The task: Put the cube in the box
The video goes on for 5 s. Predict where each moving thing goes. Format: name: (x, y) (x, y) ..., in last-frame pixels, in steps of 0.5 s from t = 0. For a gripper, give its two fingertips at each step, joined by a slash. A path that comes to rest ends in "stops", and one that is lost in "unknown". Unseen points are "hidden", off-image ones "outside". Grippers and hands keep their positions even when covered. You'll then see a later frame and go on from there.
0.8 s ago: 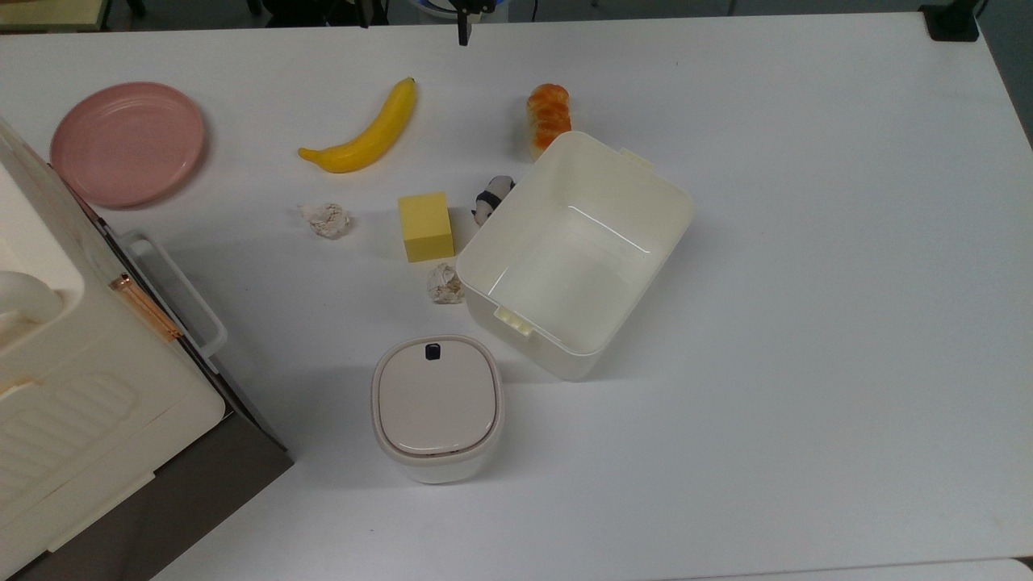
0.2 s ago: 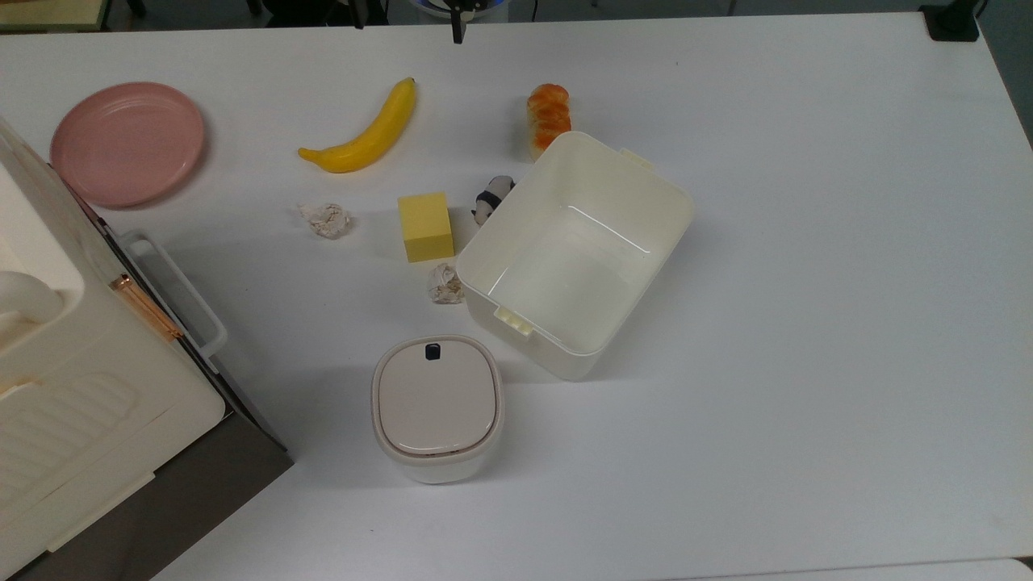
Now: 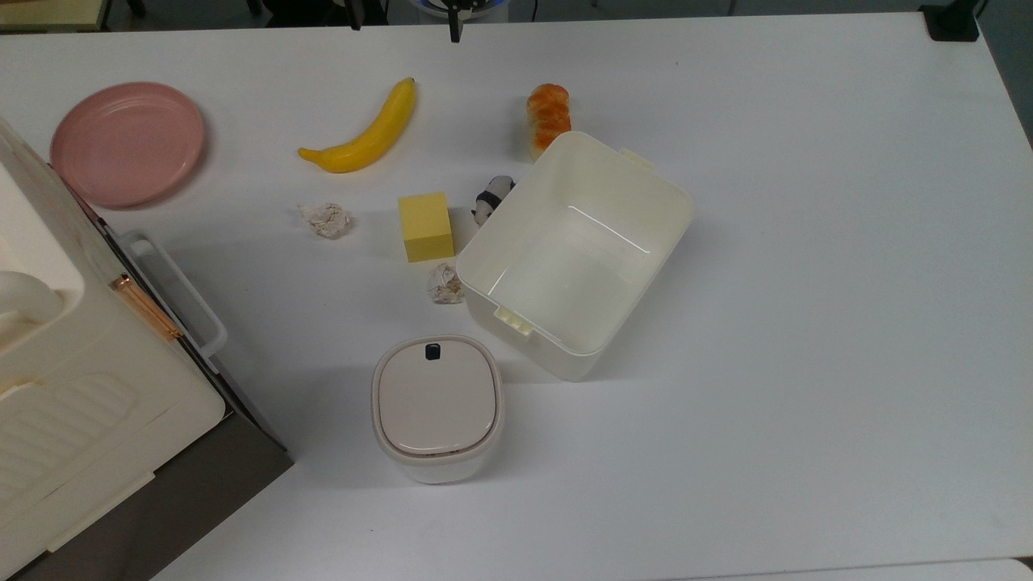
yellow cube: (426, 226) (426, 226) (426, 226) (426, 226) (426, 226) (426, 226) (426, 226) (426, 226) (423, 230) (410, 230) (409, 210)
gripper: (362, 25)/(452, 37) (362, 29)/(452, 38) (365, 54)/(454, 51) (360, 123)/(442, 109) (374, 157)/(450, 145) (378, 197)/(450, 185) (376, 207)/(446, 195) (389, 229)/(456, 217) (400, 236)/(442, 229) (392, 241)/(435, 237) (373, 198)/(422, 203)

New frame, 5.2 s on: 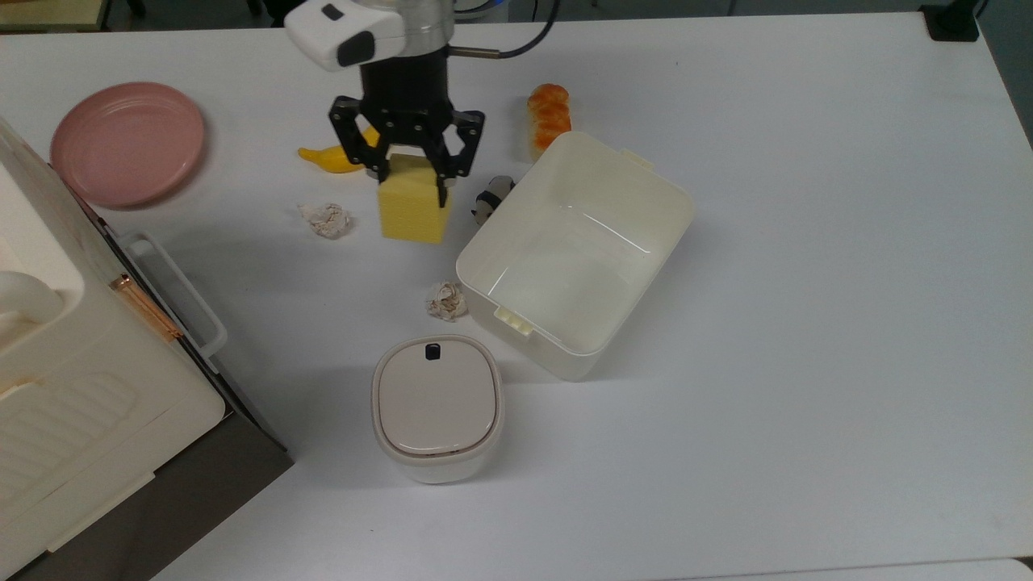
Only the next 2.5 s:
yellow cube: (413, 199) (523, 195) (565, 197) (540, 263) (534, 297) (534, 297)
gripper: (389, 195)/(438, 201) (497, 193)/(546, 196) (548, 196)/(594, 198) (533, 190)/(610, 195) (497, 114)/(578, 126) (402, 33)/(490, 50)

